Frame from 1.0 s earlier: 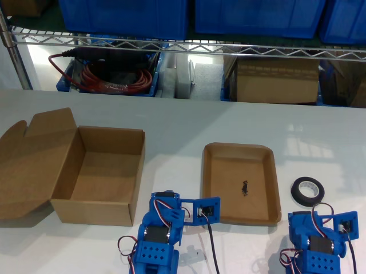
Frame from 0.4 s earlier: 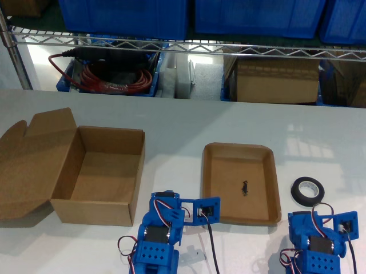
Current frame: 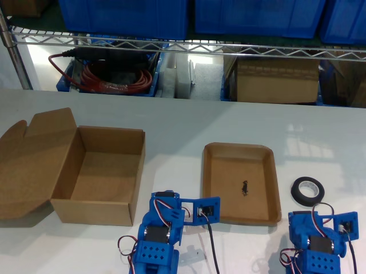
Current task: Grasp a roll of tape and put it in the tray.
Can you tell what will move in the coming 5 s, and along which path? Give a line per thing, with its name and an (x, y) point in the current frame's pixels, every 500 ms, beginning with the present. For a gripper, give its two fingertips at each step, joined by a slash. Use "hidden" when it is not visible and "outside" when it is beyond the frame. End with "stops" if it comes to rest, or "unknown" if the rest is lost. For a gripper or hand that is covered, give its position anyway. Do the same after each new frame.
black tape roll: (308, 191) (308, 191) (308, 191) (309, 192) (304, 188) (261, 167) (240, 182) (238, 186) (236, 190) stops
right gripper: (301, 217)/(301, 221) (311, 188)/(310, 204) (312, 191)/(308, 211) (312, 195)/(309, 207) (308, 192)/(306, 202) (266, 172)/(270, 181) (250, 187)/(256, 195) (268, 194)/(272, 203) (286, 201)/(289, 211) (297, 207)/(298, 216) (297, 210)/(298, 216)

